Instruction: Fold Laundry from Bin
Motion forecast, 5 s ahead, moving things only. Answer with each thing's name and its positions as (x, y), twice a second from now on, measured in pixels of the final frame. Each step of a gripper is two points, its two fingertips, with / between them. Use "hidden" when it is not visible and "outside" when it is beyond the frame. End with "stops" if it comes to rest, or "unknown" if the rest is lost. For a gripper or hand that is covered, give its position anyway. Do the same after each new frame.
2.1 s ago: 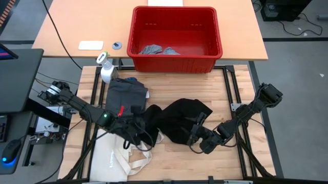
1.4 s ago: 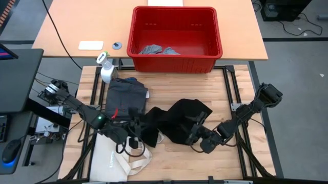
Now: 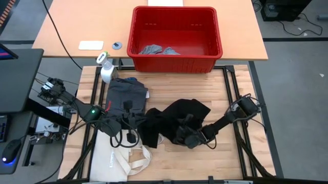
robot's left gripper: (148, 118)/(148, 119) (146, 121)/(146, 122) (144, 129)/(144, 129) (144, 120)/(145, 127) (148, 134)/(147, 141) (152, 134)/(154, 144) (152, 132)/(155, 141) (147, 129)/(147, 130) (132, 115)/(132, 115) stops
robot's right gripper: (170, 122)/(173, 117) (172, 121)/(173, 121) (180, 125)/(180, 125) (187, 125)/(187, 124) (184, 103)/(184, 102) (183, 101)/(184, 100) (183, 101)/(183, 100) (183, 103)/(183, 102) (189, 113)/(190, 108) (186, 117)/(189, 109) (185, 124)/(188, 117)

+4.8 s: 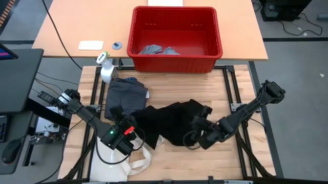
black t-shirt: (169, 122) (169, 122) (169, 122) (169, 123) (168, 127) (169, 130) (174, 140) (180, 144) (186, 147) (187, 152) (183, 144)
robot's left gripper: (131, 115)/(131, 115) (131, 115)/(131, 115) (130, 116)/(130, 116) (131, 117)/(131, 118) (133, 124)/(133, 124) (126, 119)/(126, 120) (84, 122)/(84, 122) (43, 95)/(43, 96) (67, 138)/(67, 139) (53, 172)/(53, 173) (111, 90)/(112, 91)
robot's right gripper: (188, 121)/(191, 114) (181, 124)/(184, 118) (185, 119)/(188, 115) (190, 118)/(190, 118) (194, 124)/(194, 123) (216, 138)/(216, 137) (276, 131)/(276, 129) outside outside outside (242, 83)/(242, 81)

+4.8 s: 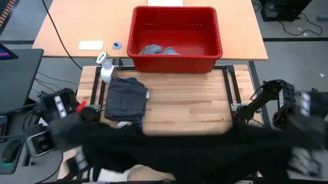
black t-shirt: (187, 154) (178, 128) (172, 113) (172, 118) (172, 123) (172, 121) (171, 118) (169, 107) (168, 109) (169, 113) (169, 117)
robot's left gripper: (66, 134)/(66, 135) (149, 57)/(150, 58) (153, 50)/(153, 51) (160, 69)/(160, 69) (165, 85)/(166, 86) (169, 95)/(169, 96) (142, 85)/(143, 86) (118, 65)/(119, 66) (119, 72)/(119, 72) (110, 60)/(110, 61) (111, 63)/(111, 63)
robot's right gripper: (308, 137)/(308, 135) (209, 58)/(210, 57) (191, 61)/(192, 60) (181, 82)/(182, 81) (182, 91)/(182, 90) (189, 93)/(189, 92) (209, 78)/(209, 77) (216, 62)/(216, 62) (215, 67)/(215, 66) (221, 58)/(222, 57) (224, 59)/(224, 59)

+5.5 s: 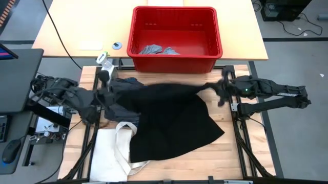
black t-shirt: (170, 121) (175, 130) (176, 123) (163, 107) (176, 128) (177, 129) (160, 108) (184, 141) (175, 112) (165, 99) (174, 121)
robot's left gripper: (129, 88)/(129, 89) (109, 121)/(108, 122) (123, 94)/(123, 94) (113, 66)/(113, 66) (122, 143)/(122, 144) (112, 63)/(113, 64) (132, 83)/(132, 83) (119, 164)/(119, 164) (117, 67)/(118, 68) (121, 67)/(121, 68) (137, 101)/(137, 101)
robot's right gripper: (206, 85)/(206, 84) (233, 123)/(232, 122) (217, 92)/(217, 92) (214, 74)/(214, 73) (234, 134)/(233, 133) (224, 64)/(224, 64) (209, 84)/(209, 84) (240, 129)/(239, 128) (219, 66)/(220, 65) (214, 70)/(214, 69) (201, 94)/(201, 94)

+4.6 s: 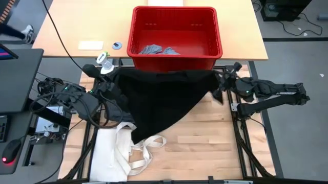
black t-shirt: (163, 98) (176, 127) (187, 152) (187, 157) (187, 162) (187, 152) (187, 132) (190, 135) (195, 154) (196, 167) (191, 155)
robot's left gripper: (121, 68)/(121, 68) (140, 122)/(140, 123) outside outside outside (140, 160)/(140, 162) (74, 121)/(74, 122) (40, 125)/(39, 126) outside outside outside
robot's right gripper: (212, 71)/(213, 71) (202, 111)/(202, 111) (249, 146)/(248, 145) (273, 160)/(271, 159) (250, 170)/(248, 168) (284, 160)/(282, 159) (313, 119)/(312, 116) outside outside outside outside

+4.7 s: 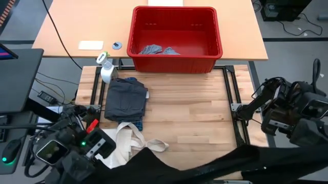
black t-shirt: (195, 169) (188, 146) (181, 124) (175, 107) (175, 112) (174, 117) (174, 120) (174, 117) stops
robot's left gripper: outside (87, 176)/(87, 178) (144, 79)/(145, 79) (154, 45)/(155, 45) (173, 65)/(174, 66) (166, 74)/(166, 74) (168, 88)/(168, 88) (165, 74)/(165, 75) (167, 75)/(167, 75) (168, 76)/(168, 77) (164, 75)/(168, 84)
robot's right gripper: outside (284, 130)/(283, 127) (220, 70)/(221, 68) (211, 58)/(212, 57) (205, 66)/(206, 65) (195, 79)/(196, 78) (193, 83)/(193, 82) (192, 78)/(193, 77) (190, 76)/(190, 75) (190, 75)/(192, 73) (196, 77)/(202, 71)

